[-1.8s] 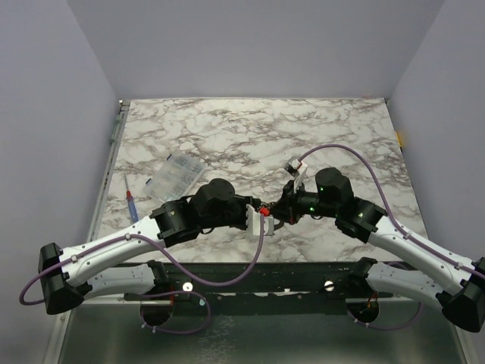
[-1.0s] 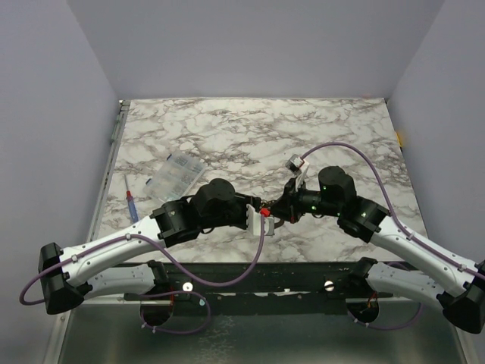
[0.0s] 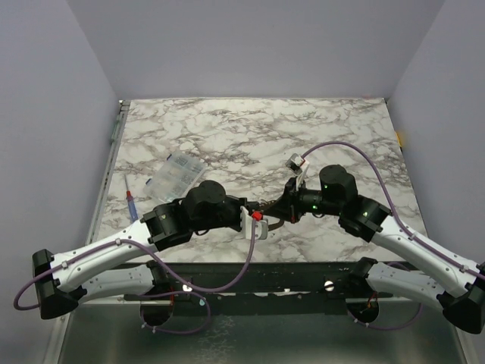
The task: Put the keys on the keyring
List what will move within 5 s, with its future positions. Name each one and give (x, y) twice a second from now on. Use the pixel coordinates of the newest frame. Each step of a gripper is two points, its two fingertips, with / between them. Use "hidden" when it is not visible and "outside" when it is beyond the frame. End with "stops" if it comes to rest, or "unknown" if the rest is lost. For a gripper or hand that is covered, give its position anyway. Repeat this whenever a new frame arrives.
metal keyring plate with tagged keys: (267, 215) (265, 218) (268, 218) (266, 214) (269, 211) (274, 209) (274, 209) (272, 212) (265, 227) (262, 224) (265, 220)
robot's left gripper: (259, 206)/(259, 206) (256, 206)/(256, 206) (254, 195)/(258, 217) (248, 180)/(256, 201) (258, 193)/(262, 205) (269, 204)/(271, 210) (273, 206)/(274, 208) (275, 211)/(275, 211) (276, 225)/(276, 229) (267, 194)/(268, 228) (254, 185)/(266, 215)
robot's right gripper: (266, 209)/(266, 209) (265, 212)/(265, 212) (269, 212)/(269, 212) (279, 215)/(279, 215) (278, 211)/(278, 211) (277, 210)/(277, 210) (277, 211)/(277, 211) (277, 212)/(277, 212) (277, 227)/(277, 227) (273, 218)/(273, 218) (270, 209)/(270, 208)

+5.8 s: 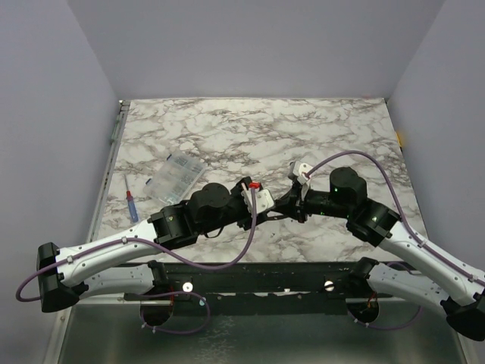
metal keyring plate with tagged keys: (268, 214) (269, 214) (269, 215) (272, 213) (275, 214) hidden (279, 221) hidden hidden (282, 226) (283, 223)
robot's left gripper: (261, 190)/(269, 209) (266, 198)/(269, 205) (267, 198)/(270, 208) (262, 191)/(270, 212) (271, 196)/(276, 214) (271, 194)/(277, 217) (267, 197)/(269, 223) (280, 208)/(278, 228) (281, 212)/(278, 228) (277, 201)/(277, 226) (279, 210)/(278, 228)
robot's right gripper: (270, 206)/(270, 206) (271, 206)/(271, 206) (273, 207)/(273, 207) (277, 208)/(278, 208) (279, 209)/(279, 209) (279, 209)/(279, 209) (283, 220)/(283, 220) (283, 221)/(283, 221) (283, 222)/(283, 222) (285, 222)/(285, 222) (290, 225)/(290, 225)

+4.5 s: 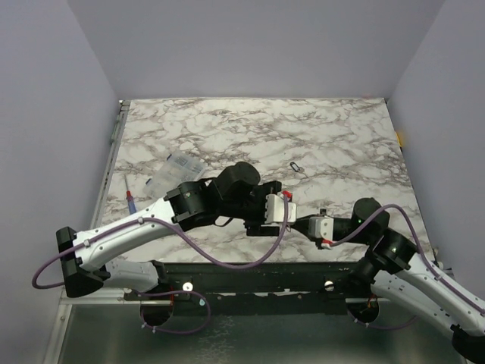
robot's left gripper: (279, 202)/(277, 228) (278, 208)/(277, 226) (283, 217)/(282, 230) (286, 223)/(285, 231) (286, 223)/(286, 229) (286, 216)/(286, 228) (283, 211)/(283, 226) (284, 215)/(283, 227) (284, 218)/(284, 229) (287, 223)/(286, 230) (286, 227)/(286, 227)

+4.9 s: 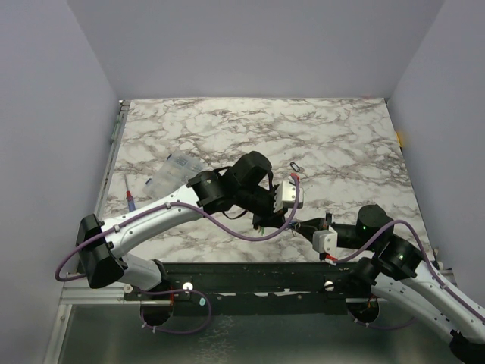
metal keyring plate with tagged keys: (283, 225) (279, 222) (277, 221) (255, 250) (252, 254) stops
robot's left gripper: (286, 227)/(286, 227) (283, 221)/(283, 221) (276, 211)/(276, 211) (270, 202)/(270, 202) (243, 205)/(252, 213) (241, 231)/(251, 234) (239, 232)/(253, 236) (243, 235)/(256, 241) (243, 232)/(252, 236) (245, 232)/(251, 234) (250, 236)/(250, 236)
robot's right gripper: (291, 226)/(291, 226) (289, 224)/(289, 223) (284, 233)/(285, 221) (286, 215)/(290, 199) (278, 194)/(288, 186) (283, 186)/(302, 183) (283, 188)/(302, 185) (277, 195)/(295, 191) stops

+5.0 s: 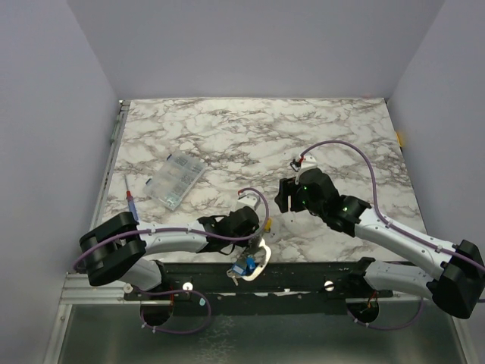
metal keyring plate with tagged keys: (252, 258) (252, 252) (252, 239) (249, 229) (246, 220) (243, 218) (246, 214) (256, 213) (261, 211) hidden hidden
robot's left gripper: (250, 236)/(250, 236) (251, 229)/(251, 229) (255, 209)/(255, 209) (247, 210)/(247, 210) (241, 202)/(241, 202) (240, 200)/(240, 200) (243, 198)/(243, 198) (250, 194)/(250, 194) (258, 191)/(258, 191) (261, 186)/(261, 186) (267, 186)/(267, 186)
robot's right gripper: (276, 198)/(293, 194) (274, 196)/(291, 191) (269, 184)/(283, 173) (263, 182)/(274, 172) (264, 192)/(270, 182) (255, 203)/(255, 194) (246, 206)/(255, 189) (256, 203)/(272, 191) (256, 207)/(272, 196) (262, 205)/(280, 197) (264, 196)/(276, 190)

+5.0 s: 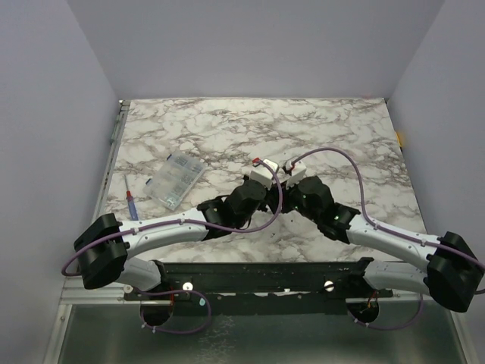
robot's left gripper: (267, 186)/(267, 186) (269, 184)/(269, 184) (264, 180)/(273, 184) (255, 182)/(266, 186) (268, 189)/(275, 190) (271, 186)/(276, 186) (273, 184)/(277, 183) (274, 183)/(277, 183) (275, 183)/(278, 182) (275, 181)/(278, 181) (276, 179)/(279, 179)
robot's right gripper: (264, 196)/(276, 190) (267, 193)/(270, 191) (270, 192)/(273, 190) (273, 187)/(276, 185) (273, 186)/(276, 184) (274, 185)/(276, 183) (273, 187)/(275, 184) (272, 187)/(275, 185) (273, 188)/(275, 186) (273, 187)/(275, 185) (267, 193)/(269, 191)

